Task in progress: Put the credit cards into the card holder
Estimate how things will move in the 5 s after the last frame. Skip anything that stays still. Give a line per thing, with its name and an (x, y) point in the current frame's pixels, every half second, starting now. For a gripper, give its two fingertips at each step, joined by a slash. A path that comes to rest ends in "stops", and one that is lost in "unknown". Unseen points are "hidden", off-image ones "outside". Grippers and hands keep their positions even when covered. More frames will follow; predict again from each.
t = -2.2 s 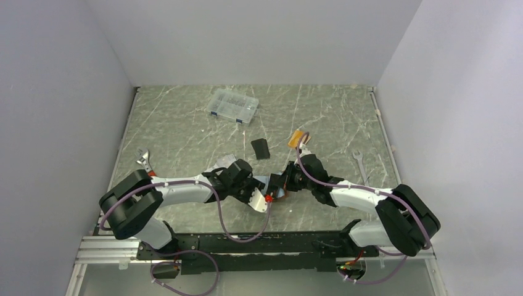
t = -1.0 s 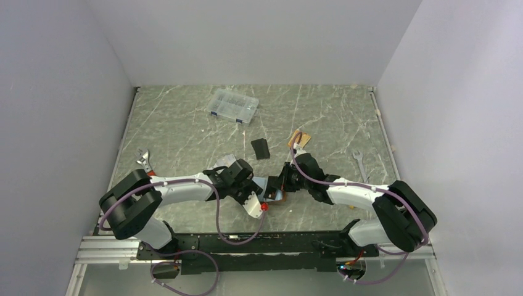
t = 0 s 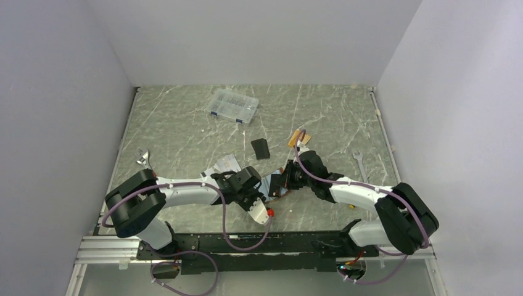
black credit card: (275, 185) (275, 188) (278, 192) stops
robot's right gripper: (276, 183)/(276, 183) (275, 185)/(275, 185) (276, 190)/(281, 190) (278, 191)/(282, 192) (281, 191)/(281, 191) (285, 188)/(285, 188) (287, 187)/(287, 187) (289, 189)/(289, 189) (288, 190)/(288, 190) (284, 190)/(284, 190) (282, 191)/(283, 191)

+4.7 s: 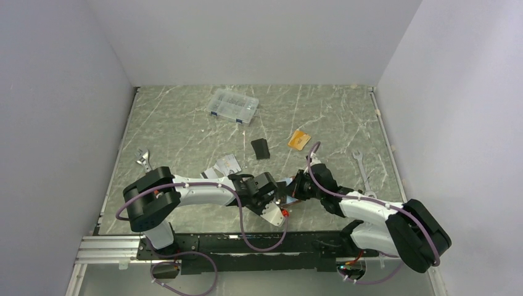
black credit card: (281, 192) (280, 192) (281, 194) (280, 195) (279, 195) (276, 196) hidden hidden hidden (269, 196) (269, 196)
robot's left gripper: (258, 202)/(258, 202) (258, 202)/(258, 202) (258, 202)/(258, 202) (258, 202)/(258, 202) (258, 202)/(258, 202) (258, 202)/(258, 202) (258, 202)/(258, 202) (257, 201)/(257, 201) (249, 196)/(247, 200) (251, 156)/(248, 180) (259, 124)/(262, 146)
robot's right gripper: (283, 191)/(283, 191) (283, 191)/(283, 191) (284, 193)/(284, 193) (281, 193)/(281, 193) (278, 193)/(284, 194) (275, 195)/(281, 195) (270, 194)/(275, 194) (268, 193)/(275, 194) (273, 191)/(284, 194) (281, 191)/(291, 194) (286, 149)/(304, 154)

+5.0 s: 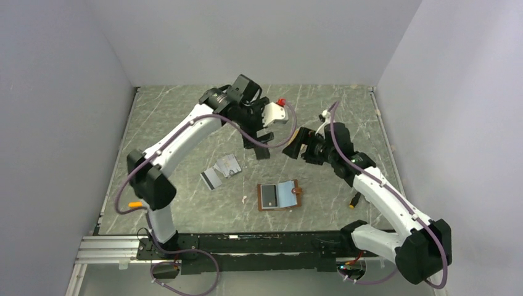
orange credit card: (299, 140) (299, 140) (299, 140) (299, 140) (299, 141) (299, 142) (294, 148) (288, 152) stops
stack of orange cards: (299, 141) (299, 141) (299, 141) (299, 141) (299, 141) (299, 142) (294, 148) (288, 152) stops
robot's left gripper: (260, 124)/(262, 147) (259, 107)/(266, 125) (272, 113)/(284, 122) (270, 129)/(282, 136) (261, 120)/(273, 127) (258, 126)/(270, 133) (258, 125)/(269, 132) (256, 128)/(268, 135) (255, 127)/(266, 137) (266, 136)/(275, 145) (273, 139)/(282, 148)
robot's right gripper: (284, 151)/(301, 155) (306, 142)/(324, 154) (303, 137)/(319, 147) (303, 117)/(313, 121) (287, 129)/(300, 130) (292, 131)/(302, 132) (291, 139)/(301, 140) (281, 143)/(294, 144) (296, 148)/(309, 155) (287, 150)/(295, 160) (292, 153)/(296, 162)

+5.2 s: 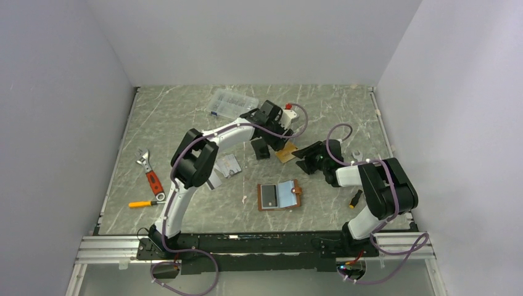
orange credit card: (287, 152) (287, 153) (289, 154) (291, 156) (292, 159) (288, 153) (281, 148) (273, 147) (267, 147) stops
robot's left gripper: (275, 138)/(283, 148) (274, 138)/(283, 148) (278, 140)/(285, 151) (278, 141)/(285, 151) (278, 141)/(284, 150) (264, 128)/(273, 137) (263, 140)/(270, 146) (265, 143)/(267, 148) (265, 146)/(265, 146) stops
robot's right gripper: (294, 153)/(297, 162) (294, 150)/(297, 157) (295, 154)/(296, 157) (298, 159)/(298, 159) (299, 160)/(300, 161) (298, 150)/(298, 151) (286, 144)/(286, 144) (278, 141)/(278, 141) (272, 144)/(272, 144) (269, 143)/(269, 143) (264, 147)/(265, 147)

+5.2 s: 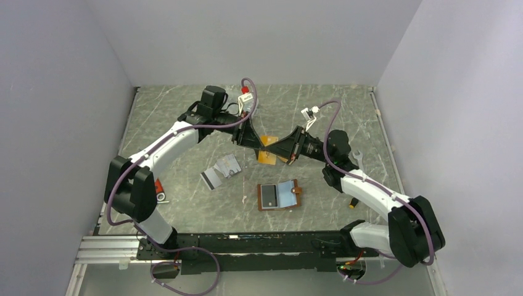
orange credit card: (268, 150) (268, 152) (267, 151) (270, 154) (288, 182) (298, 193) (298, 197) (298, 202) (298, 208) stops
robot's left gripper: (264, 148)/(264, 148) (265, 149)/(265, 149) (264, 148)/(264, 148) (262, 148)/(263, 151) (260, 190)/(261, 197) (258, 195)/(260, 200) stops
robot's right gripper: (265, 148)/(265, 148) (266, 150)/(266, 150) (269, 154)/(269, 153) (271, 156)/(271, 156) (289, 185)/(289, 185) (299, 194)/(299, 194) (301, 192)/(301, 192) (297, 203)/(298, 203) (300, 210)/(300, 210) stops

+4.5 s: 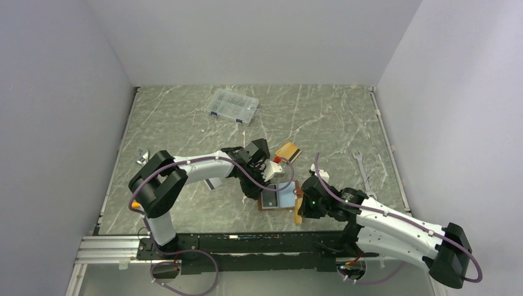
orange credit card: (298, 210) (301, 209) (298, 210) (294, 209) (292, 207) (300, 209) (297, 209) (291, 204) (282, 200) (286, 189) (286, 191)
robot's left gripper: (256, 196)/(257, 198) (257, 196)/(257, 198) (257, 196)/(257, 198) (257, 195)/(257, 197) (257, 195)/(258, 197) (257, 194)/(258, 196) (258, 195)/(258, 196) (258, 195)/(258, 196) (251, 187)/(251, 188) (255, 188)/(255, 190) (259, 197)/(259, 199)
robot's right gripper: (300, 212)/(300, 212) (302, 210)/(302, 210) (299, 212)/(299, 212) (295, 211)/(295, 211) (292, 208)/(292, 208) (301, 211)/(301, 211) (298, 211)/(298, 211) (292, 206)/(292, 206) (282, 201)/(282, 201) (286, 190)/(286, 190) (287, 192)/(287, 192)

